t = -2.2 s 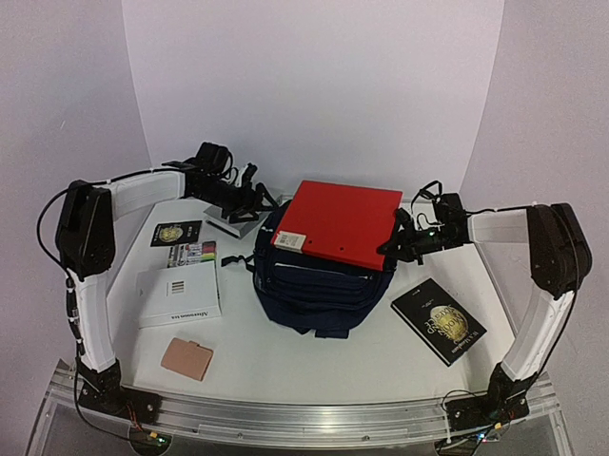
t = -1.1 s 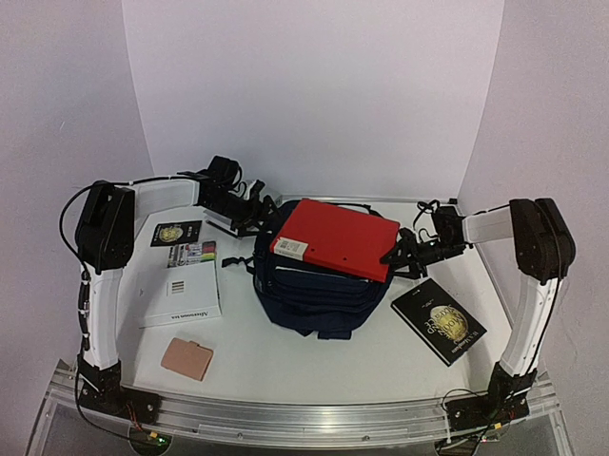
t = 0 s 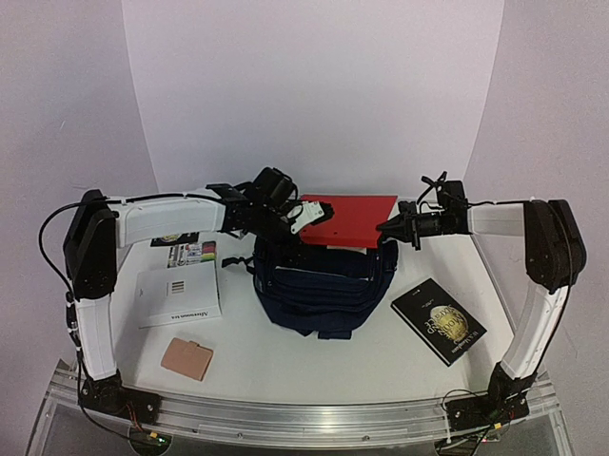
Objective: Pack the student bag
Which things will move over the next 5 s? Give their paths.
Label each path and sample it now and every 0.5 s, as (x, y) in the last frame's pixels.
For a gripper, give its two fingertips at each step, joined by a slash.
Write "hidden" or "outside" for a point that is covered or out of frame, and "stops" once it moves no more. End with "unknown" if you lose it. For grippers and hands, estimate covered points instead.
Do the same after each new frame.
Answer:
red folder: (339, 220) (337, 219) (324, 205) (325, 193) (327, 184) (331, 169) (327, 165) (323, 161) (290, 127) (262, 84) (267, 83)
navy backpack: (324, 268) (324, 268) (325, 268) (330, 273) (336, 277) stops
robot's left gripper: (299, 230)/(312, 259) (318, 225)/(326, 250) (324, 211)/(327, 218) (308, 185)/(313, 188) (309, 183)/(314, 185) (305, 165)/(310, 166) (299, 161)/(303, 162) (289, 153)/(293, 153) (260, 135)/(264, 134) (238, 92)/(241, 88) (242, 93)/(243, 89)
robot's right gripper: (377, 230)/(377, 230) (376, 227)/(376, 227) (390, 179)/(392, 203) (423, 149)/(426, 157) (400, 170)/(403, 172) (388, 167)/(390, 169) (377, 175)/(378, 179) (368, 177)/(366, 183) (376, 165)/(376, 176) (355, 132)/(348, 157) (325, 118)/(315, 141)

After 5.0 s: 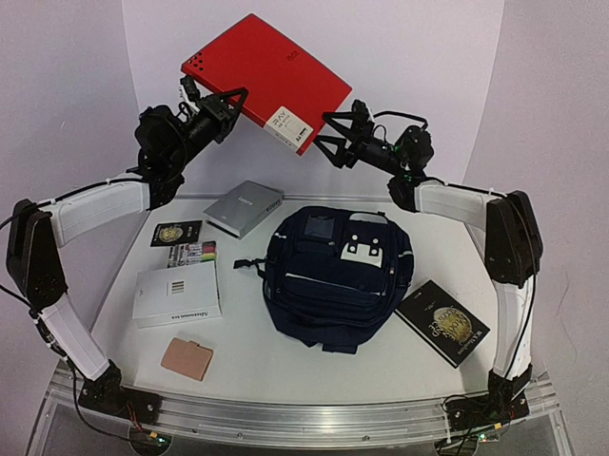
red folder: (267, 83) (282, 103) (295, 139) (297, 168) (300, 168) (289, 166) (261, 164) (221, 171) (197, 183) (194, 186) (200, 189)
navy backpack: (337, 277) (337, 277) (337, 277) (337, 277) (337, 277) (337, 277) (337, 277) (337, 277) (338, 272) (340, 257) (349, 247)
robot's left gripper: (244, 95)/(245, 91) (252, 109)/(253, 98) (227, 159)/(243, 133) (237, 179)/(247, 156) (244, 173)/(245, 169) (246, 167)/(246, 166) (222, 158)/(223, 157) (196, 169)/(196, 168) (173, 187)/(174, 186) (167, 185)/(168, 185) (179, 192)/(179, 191)
robot's right gripper: (324, 117)/(315, 138) (320, 127)/(320, 127) (362, 173)/(362, 173) (364, 181)/(364, 181) (364, 184)/(364, 184) (369, 170)/(361, 199) (375, 165)/(373, 196) (347, 225)/(360, 209) (309, 311)/(312, 281) (296, 271)/(298, 269) (313, 241)/(325, 236)

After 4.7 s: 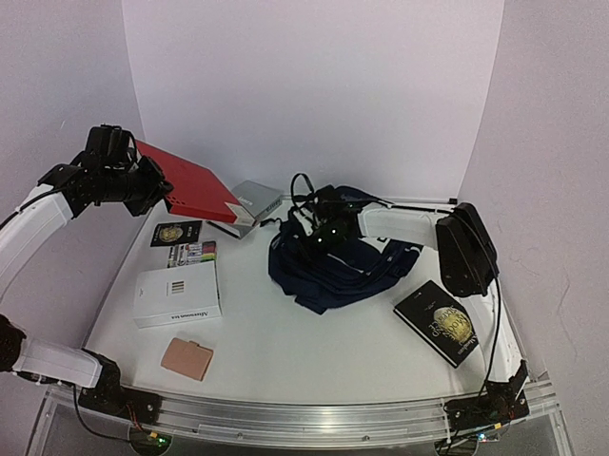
red folder: (193, 187) (204, 191) (207, 192) (208, 194) (209, 199) (230, 200) (252, 201) (282, 215) (304, 206) (323, 208) (330, 223)
navy backpack: (342, 251) (354, 244) (354, 242) (354, 241) (354, 241) (350, 235) (346, 229) (339, 221) (332, 218) (329, 218) (328, 223)
robot's left gripper: (171, 188)/(172, 187) (180, 191)/(181, 190) (183, 187)/(184, 187) (184, 192)/(185, 191) (184, 197)/(185, 197) (193, 200)/(193, 199) (217, 203)/(217, 202) (247, 215)/(247, 214) (277, 204)/(278, 204) (302, 209)/(303, 208) (280, 229)/(303, 209)
robot's right gripper: (303, 254)/(303, 254) (312, 240)/(325, 234) (312, 260)/(328, 248) (311, 263)/(327, 248) (322, 254)/(323, 253) (330, 223)/(331, 223) (332, 186)/(333, 187) (326, 167)/(327, 168) (323, 165)/(323, 166) (322, 160)/(322, 161) (329, 163)/(329, 164)

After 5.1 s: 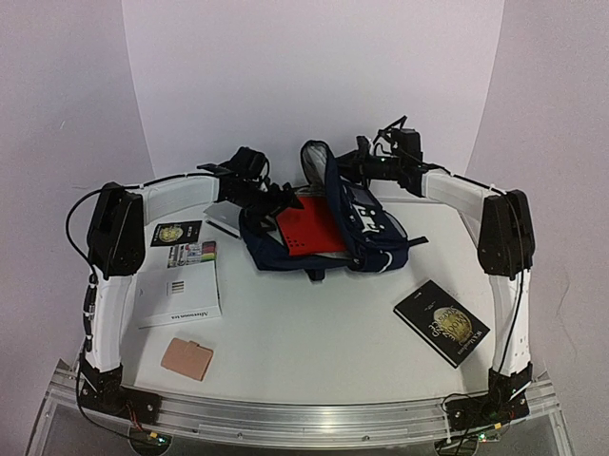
red folder: (330, 225) (331, 232) (332, 235) (333, 236) (334, 238) (338, 243) (343, 238) (346, 238) (343, 233) (345, 234) (346, 238)
navy backpack: (328, 223) (333, 230) (334, 232) (334, 233) (334, 236) (337, 242) (340, 239) (342, 235) (339, 227) (340, 228) (342, 234)
robot's left gripper: (276, 228)/(301, 208) (261, 222)/(289, 213) (280, 232)/(296, 242) (293, 265)/(301, 276) (290, 258)/(301, 275) (290, 274)/(297, 285) (307, 262)/(307, 262) (308, 257)/(309, 257) (301, 231)/(302, 231) (291, 236)/(292, 236) (309, 253)/(309, 253)
robot's right gripper: (330, 164)/(330, 166) (335, 173)/(335, 175) (336, 175)/(336, 176) (336, 175)/(336, 176) (336, 179)/(337, 181) (338, 179)/(338, 180) (338, 185)/(338, 186) (342, 178)/(343, 179) (347, 171)/(347, 172) (348, 174)/(349, 175) (350, 182)/(351, 183)

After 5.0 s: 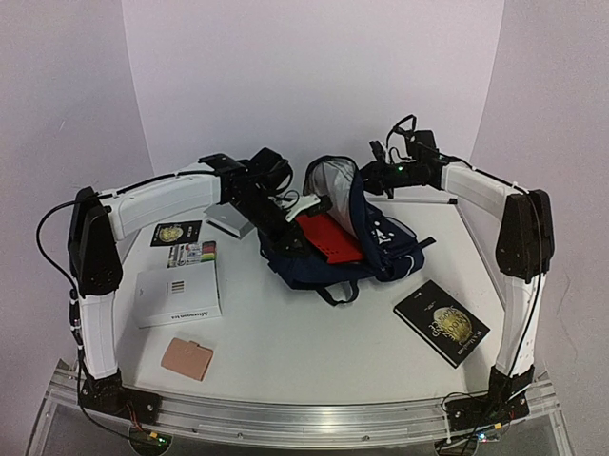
red folder: (346, 238) (352, 249) hidden hidden hidden (328, 246) (330, 248) (330, 248) (332, 245) hidden hidden
navy backpack: (342, 234) (347, 248) (344, 247) (344, 247) (332, 231) (329, 244) (331, 244) (334, 243) (335, 240) stops
robot's left gripper: (308, 256)/(308, 256) (310, 262)/(310, 263) (306, 242)/(306, 242) (306, 240)/(306, 241) (303, 237)/(303, 237) (298, 263)/(299, 266) (256, 228)/(280, 230) (229, 237)/(247, 229) (274, 227)/(289, 219) (279, 229)/(300, 221) (267, 233)/(283, 224)
robot's right gripper: (351, 183)/(352, 184) (352, 208)/(366, 214) (364, 231)/(373, 225) (334, 249)/(344, 235) (325, 238)/(331, 233) (337, 242)/(337, 242) (352, 245)/(352, 245) (356, 239)/(356, 239) (360, 233)/(360, 233) (362, 225)/(364, 227) (335, 236)/(346, 231)

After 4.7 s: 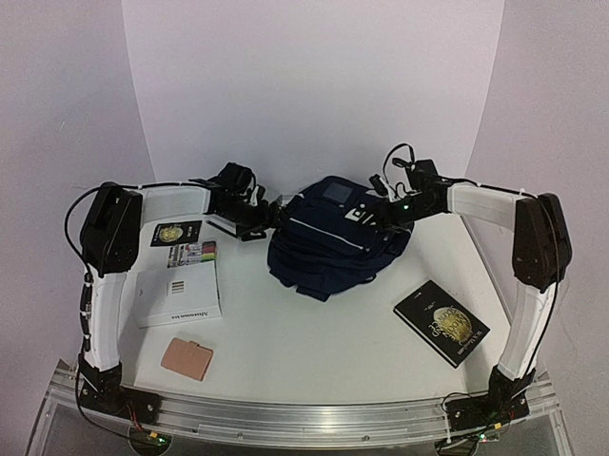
red folder: hidden hidden (336, 242) (336, 241) (336, 241) (339, 243) (343, 246) (344, 249) (344, 252) stops
navy backpack: (336, 238) (336, 238) (339, 238) (341, 238) (342, 237) (344, 240) (347, 243) (348, 246) (348, 249) stops
robot's left gripper: (266, 235)/(287, 226) (269, 238)/(284, 229) (283, 229)/(283, 229) (291, 203)/(291, 203) (294, 199)/(294, 199) (287, 207)/(293, 198) (257, 234)/(267, 225) (282, 247)/(294, 238) (279, 257)/(293, 249) (271, 246)/(288, 234) (260, 270)/(277, 259)
robot's right gripper: (358, 225)/(364, 227) (330, 235)/(341, 228) (316, 246)/(325, 236) (303, 248)/(312, 238) (293, 266)/(307, 252) (298, 263)/(298, 263) (318, 257)/(318, 257) (314, 262)/(314, 262) (311, 262)/(311, 262) (311, 267)/(311, 267) (310, 268)/(310, 268)

